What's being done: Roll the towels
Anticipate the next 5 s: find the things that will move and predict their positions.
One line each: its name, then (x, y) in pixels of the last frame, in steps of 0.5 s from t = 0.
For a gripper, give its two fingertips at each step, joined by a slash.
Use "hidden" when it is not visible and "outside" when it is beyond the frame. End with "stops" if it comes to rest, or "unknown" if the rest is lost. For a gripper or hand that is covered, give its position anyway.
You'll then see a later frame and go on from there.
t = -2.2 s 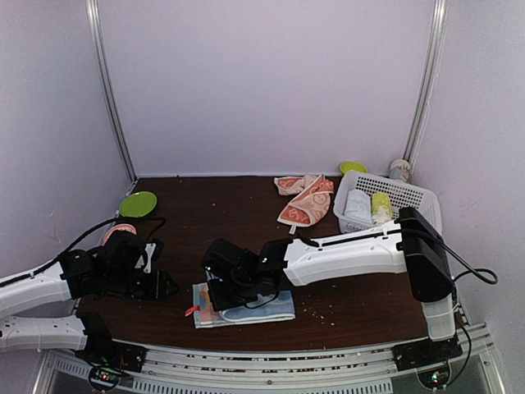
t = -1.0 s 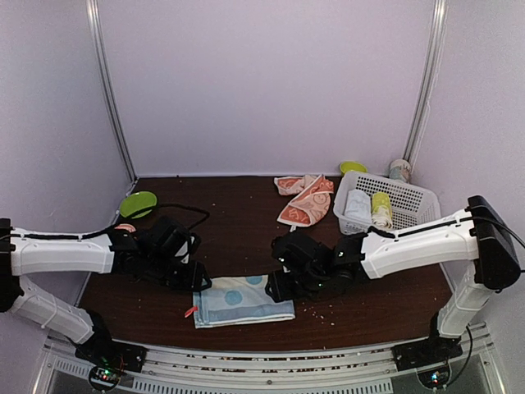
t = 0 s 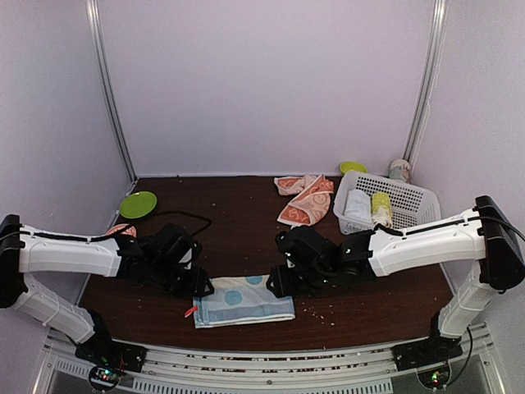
blue polka-dot towel: (243, 301) (242, 301) (239, 302) (235, 303) (232, 304) (231, 305) (232, 304) (235, 304) (246, 300) (266, 292) (276, 288)
robot's left gripper: (199, 292)/(213, 291) (205, 299)/(205, 299) (198, 302)/(198, 302) (194, 309)/(194, 309) (180, 301)/(196, 302) (198, 293)/(202, 293) (186, 305)/(187, 305) (190, 303)/(190, 303) (200, 297)/(200, 297) (212, 286)/(218, 286) (239, 260)/(246, 261)
robot's right gripper: (268, 285)/(284, 282) (269, 282)/(286, 280) (272, 286)/(286, 284) (278, 290)/(287, 288) (268, 288)/(282, 285) (270, 299)/(283, 296) (268, 300)/(283, 298) (275, 297)/(287, 299) (290, 295)/(290, 295) (311, 283)/(325, 285) (319, 282)/(332, 284)

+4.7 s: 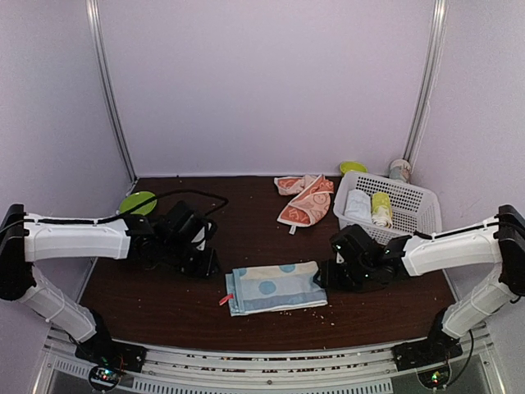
blue polka-dot towel: (276, 288) (276, 288) (276, 288) (273, 289) (265, 291) (257, 294) (255, 294) (257, 294) (261, 294) (265, 293) (269, 292)
robot's left gripper: (215, 272)/(222, 273) (232, 273)/(247, 274) (231, 283)/(247, 284) (240, 286)/(242, 286) (238, 278)/(238, 278) (218, 297)/(218, 297) (214, 299)/(215, 299) (207, 296)/(219, 297) (223, 270)/(234, 272) (241, 290)/(241, 290) (242, 291)/(242, 291)
robot's right gripper: (314, 280)/(328, 282) (321, 281)/(334, 284) (321, 281)/(334, 284) (321, 281)/(334, 284) (319, 280)/(332, 282) (316, 284)/(329, 286) (297, 286)/(309, 289) (294, 289)/(294, 289) (306, 288)/(306, 288) (315, 288)/(315, 288) (304, 278)/(304, 278)

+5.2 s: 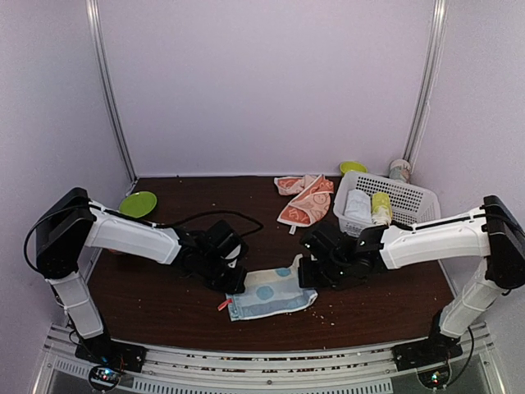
blue polka-dot towel: (271, 291) (267, 293) (264, 294) (262, 294) (262, 294) (262, 294) (262, 294) (261, 293) (260, 291) (260, 291) (270, 290)
robot's left gripper: (243, 291)/(243, 291) (243, 291)/(243, 291) (242, 291)/(242, 291) (246, 267)/(251, 267) (275, 267)/(275, 267) (278, 279)/(278, 279) (278, 277)/(278, 277) (279, 276)/(279, 276) (279, 276)/(279, 276) (279, 275)/(279, 275) (271, 274)/(276, 275)
robot's right gripper: (301, 279)/(301, 279) (291, 290)/(292, 290) (276, 292)/(284, 293) (272, 293)/(282, 294) (273, 293)/(282, 294) (273, 293)/(283, 294) (287, 293)/(296, 293) (284, 308)/(285, 307) (289, 293)/(304, 292) (290, 289)/(302, 292) (292, 292)/(292, 292)

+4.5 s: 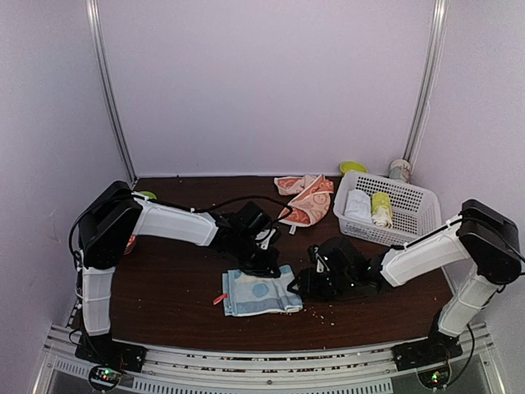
blue polka-dot towel: (260, 291) (271, 290) (281, 290) (282, 293) (280, 296) (279, 296) (277, 296) (276, 296) (272, 297) (271, 296) (268, 296)
robot's left gripper: (279, 276)/(279, 276) (267, 273)/(273, 274) (253, 273)/(256, 274) (254, 281)/(254, 281) (247, 280)/(254, 281) (263, 283)/(267, 284) (261, 296)/(261, 296) (262, 296)/(262, 296) (262, 296)/(262, 296) (258, 295)/(259, 295) (255, 285)/(255, 285)
robot's right gripper: (288, 289)/(299, 293) (294, 292)/(295, 292) (312, 285)/(313, 285) (305, 284)/(306, 283) (302, 286)/(303, 286) (302, 286)/(303, 286) (298, 287)/(301, 286) (290, 286)/(299, 284) (281, 290)/(291, 288) (272, 296)/(285, 294) (262, 296)/(280, 294)

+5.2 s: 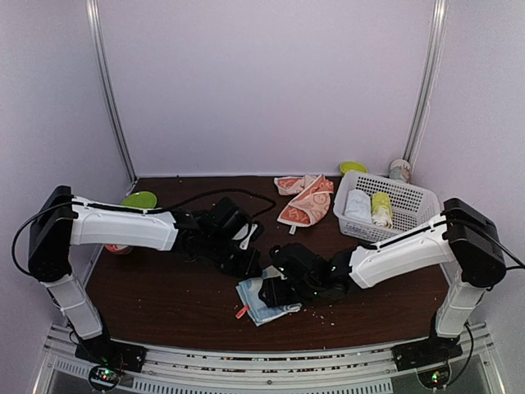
robot's left gripper: (260, 275)/(260, 275) (272, 276)/(272, 276) (269, 277)/(269, 277) (270, 276)/(270, 276) (270, 276)/(270, 276) (270, 276)/(270, 276) (269, 277)/(270, 277) (258, 279)/(263, 279) (242, 284)/(247, 284) (243, 287)/(245, 287) (246, 287)/(246, 287)
robot's right gripper: (260, 296)/(279, 294) (258, 296)/(277, 293) (260, 297)/(284, 292) (288, 297)/(290, 296) (287, 314)/(295, 310) (288, 281)/(305, 280) (281, 288)/(294, 291) (282, 288)/(284, 288) (280, 288)/(283, 287) (278, 292)/(280, 291) (272, 294)/(281, 290)

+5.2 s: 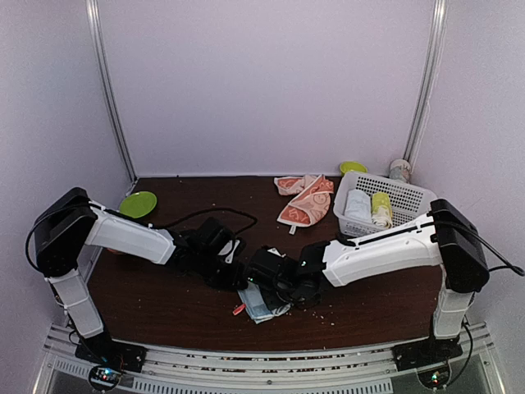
blue polka-dot towel: (261, 295) (258, 296) (256, 297) (253, 297) (251, 297) (250, 297) (251, 297) (253, 298) (253, 298) (248, 299) (243, 297)
robot's left gripper: (246, 287)/(246, 287) (246, 287)/(246, 287) (246, 287)/(246, 287) (231, 289)/(237, 289) (225, 279)/(232, 279) (232, 276)/(239, 276) (237, 283)/(243, 283) (243, 284)/(243, 284) (241, 286)/(242, 286) (237, 289)/(237, 289) (230, 282)/(230, 282)
robot's right gripper: (270, 293)/(280, 289) (259, 294)/(269, 290) (249, 300)/(260, 296) (242, 304)/(255, 300) (237, 307)/(252, 302) (234, 309)/(250, 303) (233, 308)/(250, 303) (237, 310)/(256, 303) (250, 304)/(259, 300) (250, 311)/(256, 308) (250, 311)/(256, 308)

